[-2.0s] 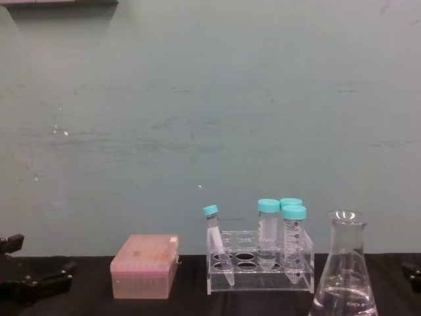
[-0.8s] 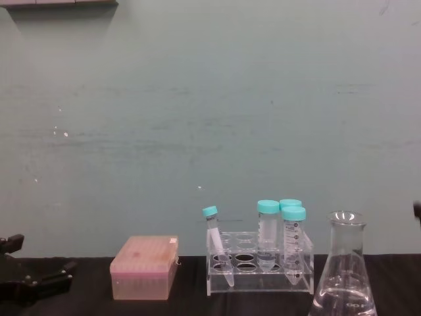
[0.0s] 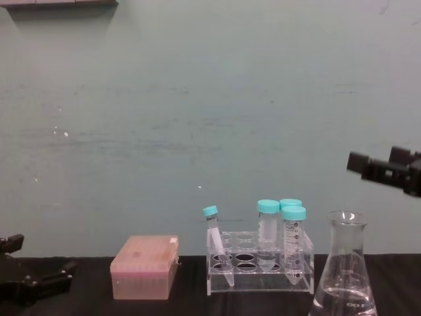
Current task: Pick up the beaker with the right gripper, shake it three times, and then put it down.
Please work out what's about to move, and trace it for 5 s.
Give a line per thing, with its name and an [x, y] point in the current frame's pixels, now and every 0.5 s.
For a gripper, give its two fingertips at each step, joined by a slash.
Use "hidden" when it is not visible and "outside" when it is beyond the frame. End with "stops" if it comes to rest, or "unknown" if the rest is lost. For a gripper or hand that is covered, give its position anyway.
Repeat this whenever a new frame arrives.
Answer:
clear glass conical flask with liquid: [345, 280] [345, 280] [345, 280] [345, 280] [345, 280] [345, 280] [345, 280] [345, 280] [350, 274] [357, 267] [360, 232]
robot's right gripper: [349, 173]/[389, 165] [347, 222]/[386, 211] [334, 248]/[372, 236] [316, 257]/[355, 245] [310, 253]/[350, 242] [307, 253]/[347, 242] [307, 254]/[346, 242] [314, 251]/[338, 244] [317, 250]/[335, 245] [329, 240]/[347, 235] [338, 181]/[356, 179]

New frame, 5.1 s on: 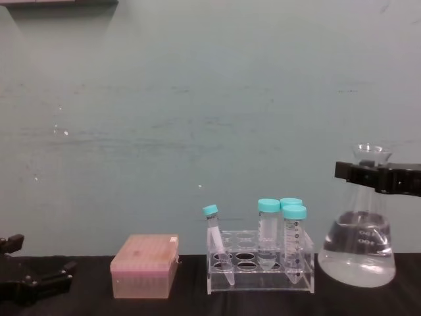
clear glass conical flask with liquid: [361, 224] [323, 198] [365, 221] [370, 222] [376, 224] [363, 239] [357, 253] [358, 253] [357, 253] [325, 240] [328, 244]
robot's right gripper: [338, 181]/[356, 178] [347, 143]/[354, 165] [347, 170]/[364, 175] [361, 204]/[370, 179] [352, 189]/[367, 174] [335, 197]/[352, 192] [329, 212]/[346, 206] [329, 212]/[346, 207] [330, 212]/[346, 206] [320, 193]/[334, 204] [326, 171]/[334, 193]

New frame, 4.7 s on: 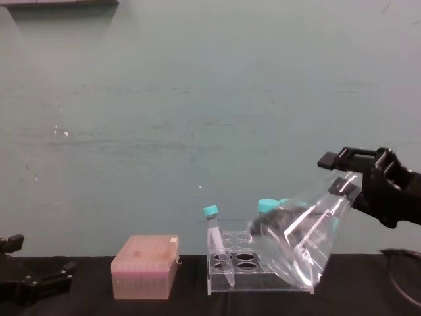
clear glass conical flask with liquid: [304, 232] [344, 251] [401, 235] [401, 232] [376, 233] [365, 233] [365, 233] [352, 234] [324, 203] [340, 193] [388, 212]
robot's right gripper: [322, 169]/[330, 191] [325, 196]/[339, 207] [367, 219]/[378, 197] [371, 213]/[381, 189] [342, 188]/[359, 184] [340, 189]/[358, 185] [340, 190]/[357, 186] [339, 190]/[357, 187] [331, 142]/[338, 164] [337, 144]/[345, 166] [360, 201]/[376, 187]

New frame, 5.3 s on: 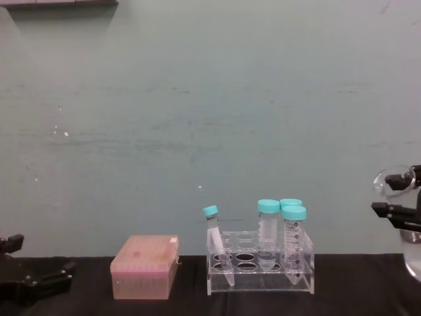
clear glass conical flask with liquid: [417, 224] [394, 235] [375, 244] [372, 244] [374, 244] [378, 246] [365, 257] [357, 266] [354, 271] [350, 274] [348, 275]
robot's right gripper: [378, 218]/[389, 196] [361, 196]/[377, 185] [347, 202]/[364, 199] [343, 202]/[360, 198] [343, 202]/[361, 198] [352, 204]/[369, 201] [336, 219]/[353, 214] [330, 230]/[346, 224] [325, 234]/[342, 228] [322, 241]/[339, 235] [320, 242]/[336, 236]

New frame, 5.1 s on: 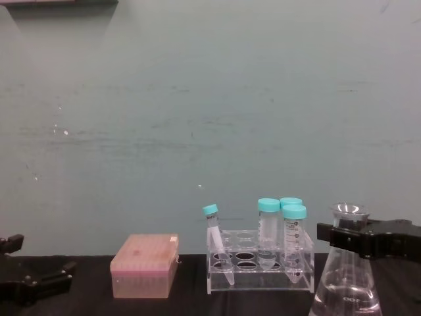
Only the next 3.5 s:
robot's right gripper: [320, 242]/[336, 236] [320, 244]/[336, 238] [318, 243]/[338, 237] [311, 247]/[346, 234] [313, 242]/[349, 230] [333, 169]/[371, 163] [390, 192]/outside [411, 234]/outside

